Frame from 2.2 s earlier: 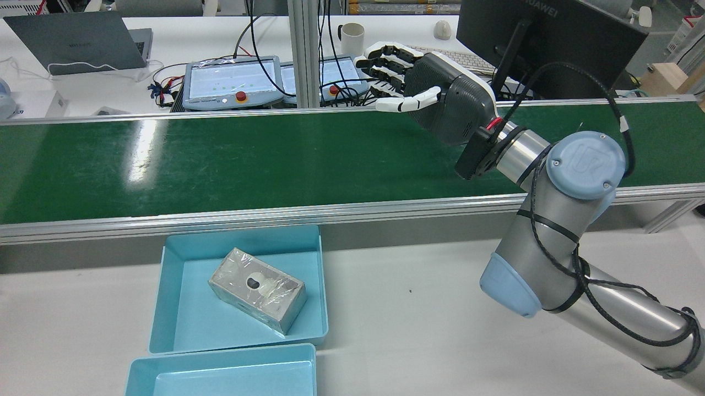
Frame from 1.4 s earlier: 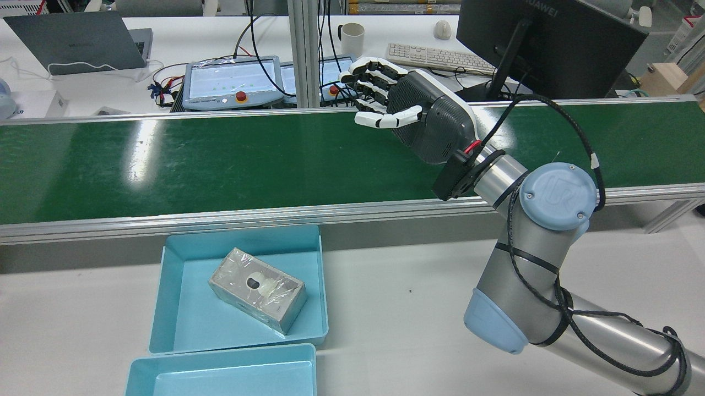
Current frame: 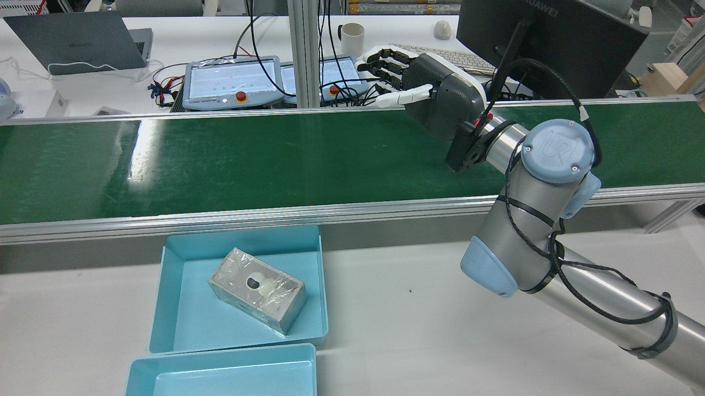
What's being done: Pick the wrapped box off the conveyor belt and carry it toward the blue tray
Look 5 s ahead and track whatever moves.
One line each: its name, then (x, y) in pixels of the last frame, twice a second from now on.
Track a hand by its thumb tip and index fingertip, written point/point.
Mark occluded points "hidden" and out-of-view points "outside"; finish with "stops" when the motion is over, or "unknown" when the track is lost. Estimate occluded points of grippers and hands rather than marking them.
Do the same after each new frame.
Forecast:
plastic-wrapped beige box: hidden hidden hidden (4, 156) (10, 153) (14, 150) (24, 142) (34, 138) (45, 136) (63, 134) (74, 133)
black and white robot hand: (376, 101)/(357, 67) (406, 88)/(391, 57) (437, 74)/(425, 47) (468, 61)/(459, 36) (474, 64)/(463, 40) (491, 73)/(483, 52) (521, 85)/(510, 62) (538, 88)/(527, 65) (523, 81)/(512, 59) (480, 66)/(471, 48) (454, 64)/(446, 47)

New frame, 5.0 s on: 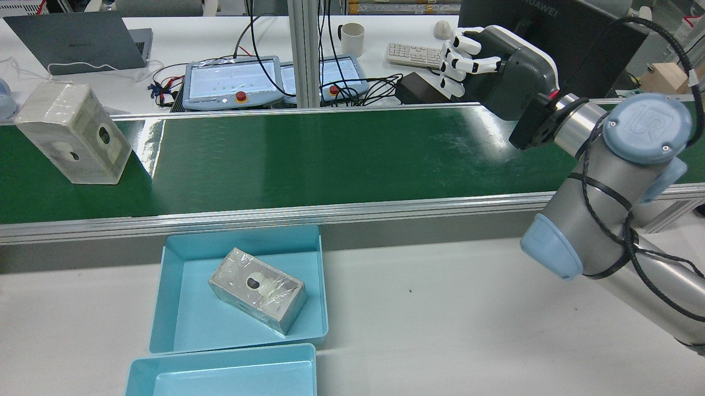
plastic-wrapped beige box: (74, 133) (93, 133) (111, 132) (131, 132) (152, 131) (170, 129) (189, 128) (207, 127) (223, 127) (243, 126) (262, 125)
black and white robot hand: (454, 64)/(446, 47) (449, 68)/(440, 54) (444, 73)/(434, 60) (441, 77)/(431, 64) (440, 79)/(430, 65) (433, 75)/(423, 59) (410, 88)/(399, 60) (393, 104)/(377, 66) (384, 113)/(363, 71) (386, 123)/(365, 76) (387, 128)/(366, 80)

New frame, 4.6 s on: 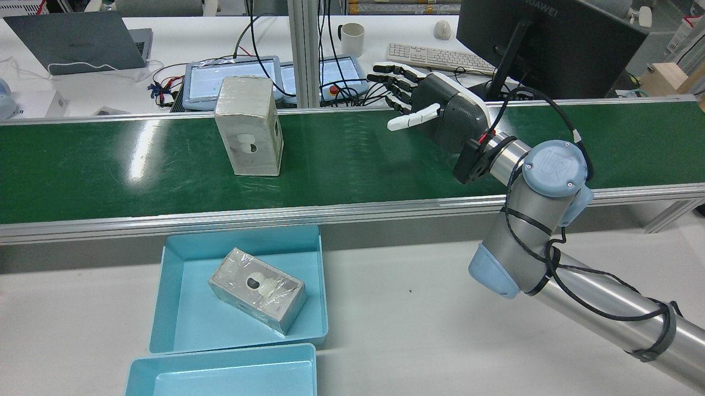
plastic-wrapped beige box: (249, 125) (265, 125) (282, 124) (298, 123) (312, 122) (327, 121) (344, 121) (362, 121) (376, 122) (373, 129) (370, 136)
black and white robot hand: (388, 125)/(367, 77) (386, 128)/(365, 80) (384, 130)/(364, 83) (381, 131)/(362, 86) (378, 133)/(360, 88) (374, 135)/(357, 90) (372, 134)/(357, 92) (371, 133)/(358, 93) (369, 133)/(359, 94) (366, 140)/(356, 95) (363, 147)/(353, 97)

